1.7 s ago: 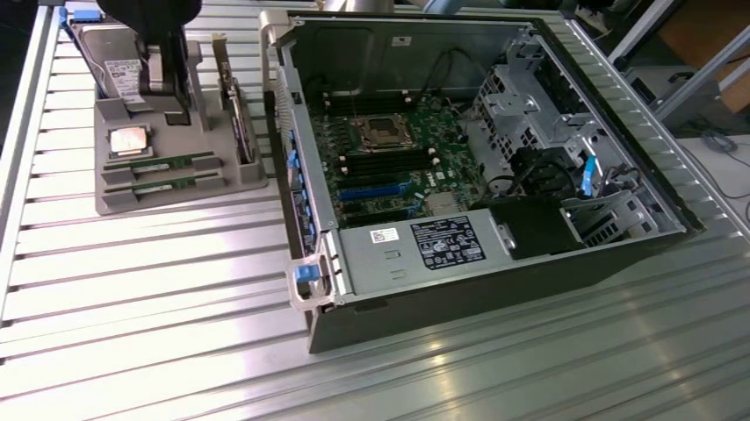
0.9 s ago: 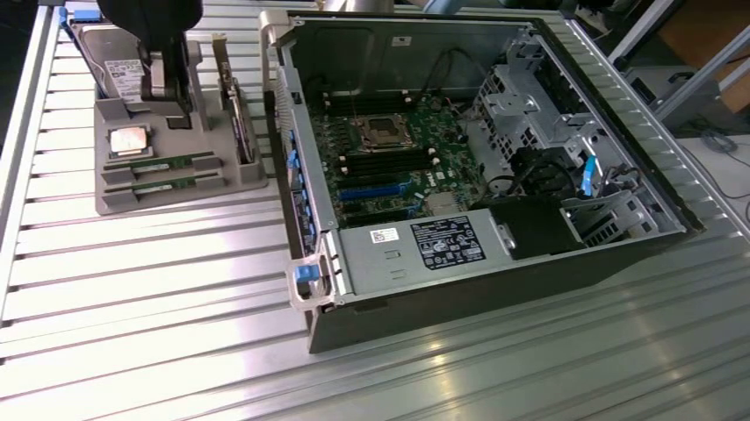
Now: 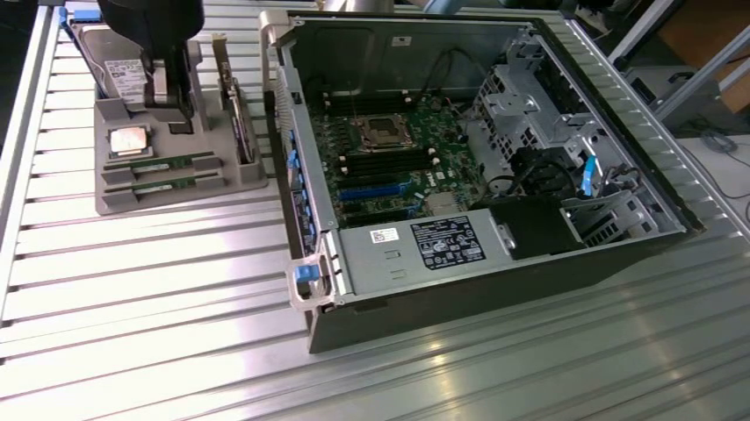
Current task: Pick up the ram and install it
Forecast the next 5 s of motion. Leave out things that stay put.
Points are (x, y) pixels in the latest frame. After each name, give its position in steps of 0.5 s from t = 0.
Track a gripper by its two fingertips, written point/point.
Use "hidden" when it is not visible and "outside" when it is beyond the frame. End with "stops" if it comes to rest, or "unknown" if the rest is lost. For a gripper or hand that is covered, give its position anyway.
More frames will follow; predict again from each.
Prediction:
robot gripper: (180, 132)/(179, 119) (181, 135)/(180, 122) (182, 137)/(181, 124) (183, 139)/(182, 126) (184, 141)/(183, 128) (185, 143)/(183, 130) (185, 145)/(184, 133) (186, 148)/(185, 135) (187, 150)/(186, 137) stops

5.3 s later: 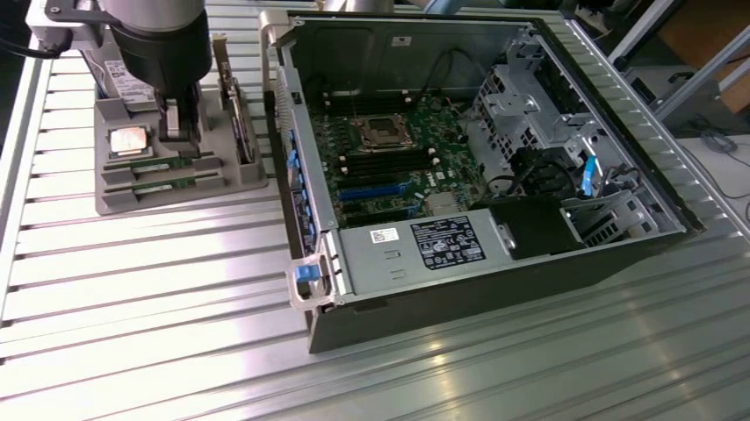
robot gripper: (189, 157)/(187, 144) (189, 158)/(188, 145) (190, 159)/(189, 147) (191, 161)/(190, 148) (191, 163)/(190, 150) (192, 165)/(191, 152) (193, 167)/(191, 154) (193, 169)/(191, 156) stops

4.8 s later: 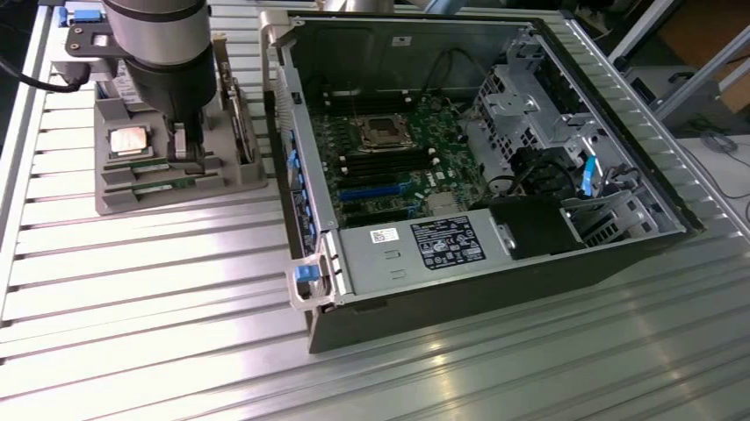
robot gripper: (195, 173)/(192, 160) (195, 175)/(193, 162) (196, 176)/(193, 164) (196, 178)/(193, 165) (197, 180)/(194, 167) (197, 181)/(195, 168) (197, 182)/(195, 170) (198, 184)/(195, 171) (198, 185)/(196, 172) (195, 187)/(192, 174) (189, 188)/(186, 175)

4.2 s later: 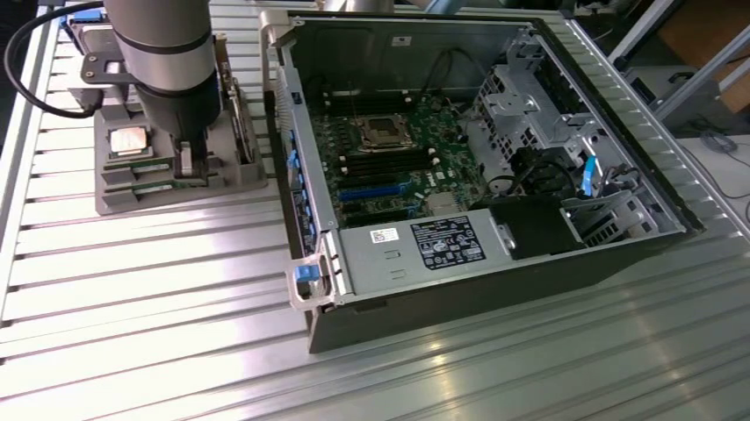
robot gripper: (198, 186)/(196, 173) (192, 187)/(190, 174) (186, 188)/(184, 175) (180, 189)/(178, 176) (175, 189)/(172, 177) (169, 189)/(166, 177) (164, 188)/(162, 177) stops

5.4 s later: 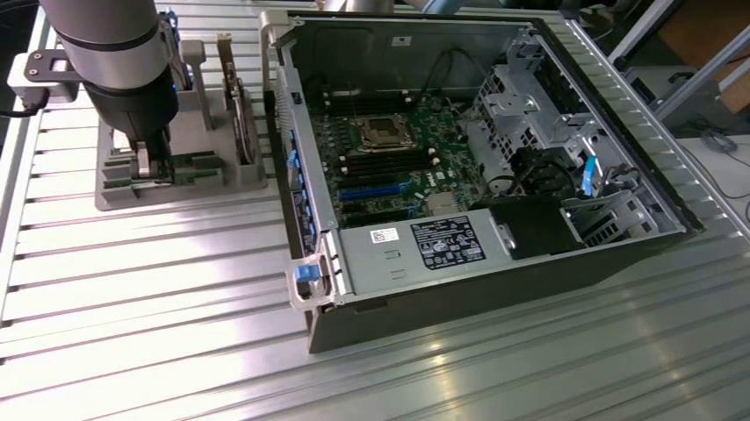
green RAM stick: (163, 181) (162, 179) (161, 177) (160, 175) (159, 173) (158, 171) (157, 169) (155, 168) (152, 165) stops
robot gripper: (162, 182)/(161, 178) (161, 180)/(160, 176) (161, 178)/(159, 173) (160, 176)/(159, 171) (159, 174)/(157, 169) (158, 172)/(157, 167) (157, 169)/(156, 164) (156, 167)/(155, 162) (155, 164)/(154, 159) stops

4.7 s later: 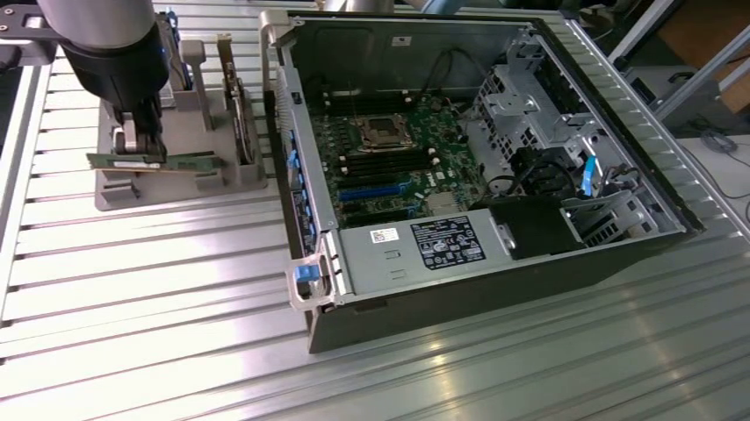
green RAM stick: (151, 164) (150, 163) (150, 162) (149, 161) (149, 159) (147, 157) (146, 154) (145, 153) stops
robot gripper: (154, 161)/(154, 157) (154, 161)/(154, 156) (153, 160)/(153, 155) (153, 158)/(153, 154) (152, 157)/(152, 152) (151, 155)/(151, 150) (150, 153)/(150, 149) (149, 151)/(149, 146) stops

